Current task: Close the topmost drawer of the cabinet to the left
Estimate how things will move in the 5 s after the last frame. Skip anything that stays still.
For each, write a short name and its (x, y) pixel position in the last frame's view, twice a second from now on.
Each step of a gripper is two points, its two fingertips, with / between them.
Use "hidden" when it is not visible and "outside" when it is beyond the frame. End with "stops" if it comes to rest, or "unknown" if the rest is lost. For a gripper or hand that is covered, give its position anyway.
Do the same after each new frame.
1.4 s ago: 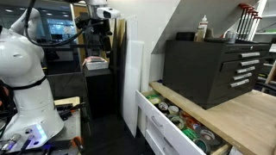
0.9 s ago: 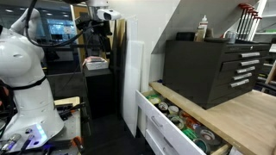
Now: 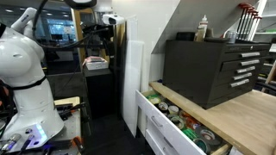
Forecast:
gripper: (112, 61)/(108, 56) (122, 73)/(116, 68) (129, 81)/(123, 76) (129, 82)/(124, 77) (130, 87)/(125, 82) (138, 95)/(132, 89) (146, 102)/(139, 96) (150, 106)/(143, 99) (150, 106)/(143, 100) (152, 117)/(145, 110) (157, 122)/(150, 115)

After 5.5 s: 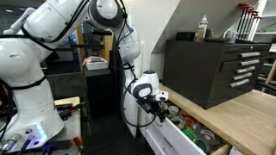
white drawer with metal handle: (173, 124) (174, 124) (177, 124) (180, 123) (182, 122) stops
gripper: (162, 122)/(155, 115) (164, 122)/(157, 115) (167, 121)/(159, 114) (172, 116)/(164, 110) (176, 110)/(168, 104) (171, 106)/(163, 99) (167, 112)/(159, 105) (166, 121)/(158, 114) (171, 123)/(163, 115) (175, 125)/(166, 117) (177, 126)/(169, 118)

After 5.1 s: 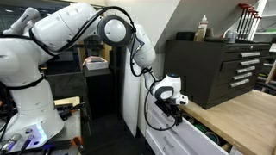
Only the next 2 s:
gripper: (177, 125)/(169, 117) (180, 123)/(172, 115) (183, 120)/(174, 113) (181, 114)/(172, 107) (171, 109)/(163, 102)

